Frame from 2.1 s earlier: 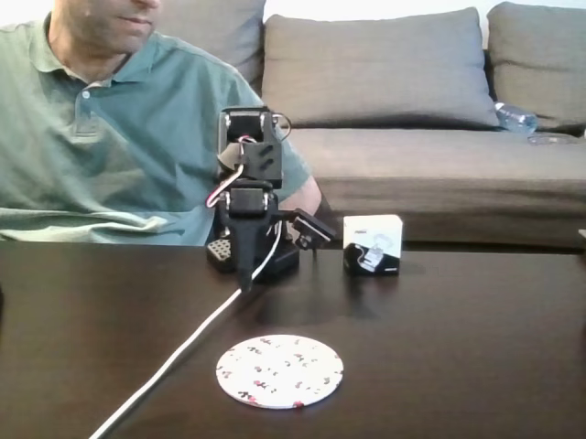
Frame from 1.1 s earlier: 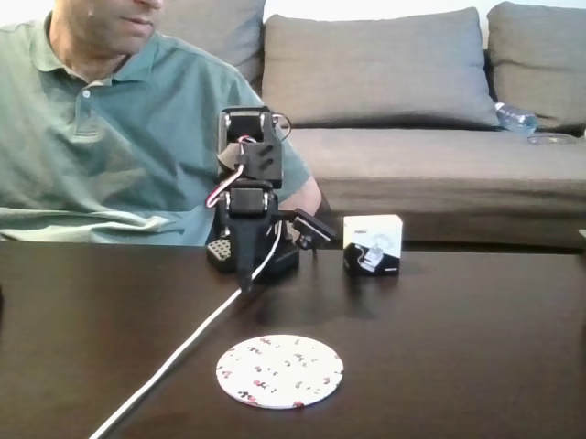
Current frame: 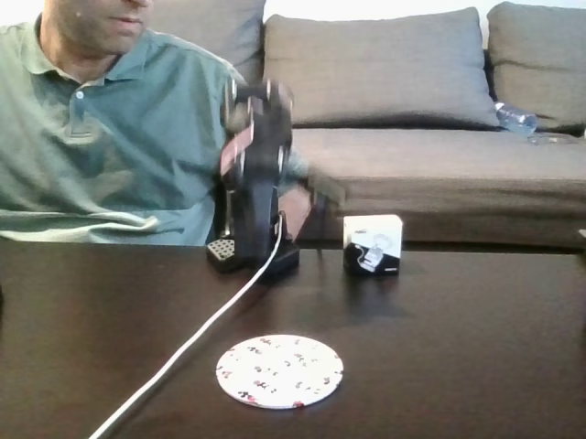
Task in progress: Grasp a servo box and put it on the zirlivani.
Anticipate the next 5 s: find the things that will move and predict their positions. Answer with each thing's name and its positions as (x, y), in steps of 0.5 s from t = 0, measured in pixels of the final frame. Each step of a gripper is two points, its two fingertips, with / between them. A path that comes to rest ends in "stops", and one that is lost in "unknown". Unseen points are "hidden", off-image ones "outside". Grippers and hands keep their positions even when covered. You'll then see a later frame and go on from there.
gripper: (261, 247)/(261, 247) (321, 137)/(322, 137) (380, 139)/(399, 130) (366, 163)/(414, 147) (366, 201)/(424, 193) (349, 199)/(410, 202) (334, 209)/(393, 216) (329, 216)/(382, 228) (336, 230)/(377, 239) (337, 234)/(375, 240) (352, 235)/(397, 241)

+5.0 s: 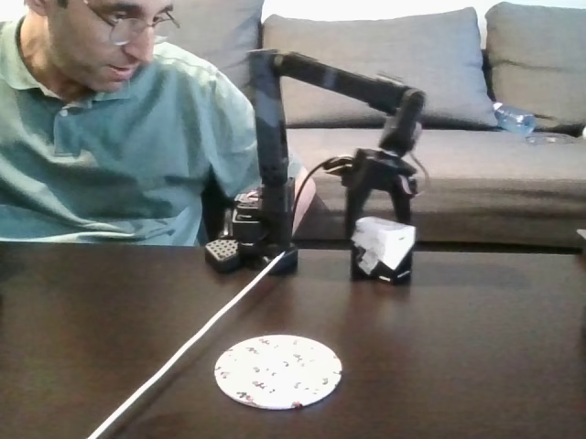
black and white servo box: (383, 250) (394, 247) (392, 247) (400, 236) (372, 211) (313, 179) (254, 243) (290, 285) (288, 320) (292, 326) (298, 334)
gripper: (352, 235)/(397, 241) (375, 239)/(418, 247) (376, 236)/(404, 241) (376, 237)/(395, 240) (447, 174)/(474, 166) (323, 160)/(351, 150) (250, 248)/(269, 245) (282, 281)/(303, 283) (281, 315)/(300, 323) (281, 318)/(300, 327) (280, 314)/(312, 328)

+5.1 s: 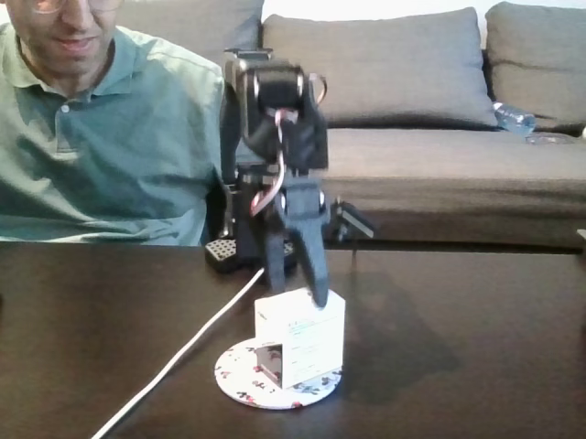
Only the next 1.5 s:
gripper: (281, 304)/(317, 319) (302, 230)/(326, 233) (281, 151)/(281, 151) (260, 285)/(260, 285)

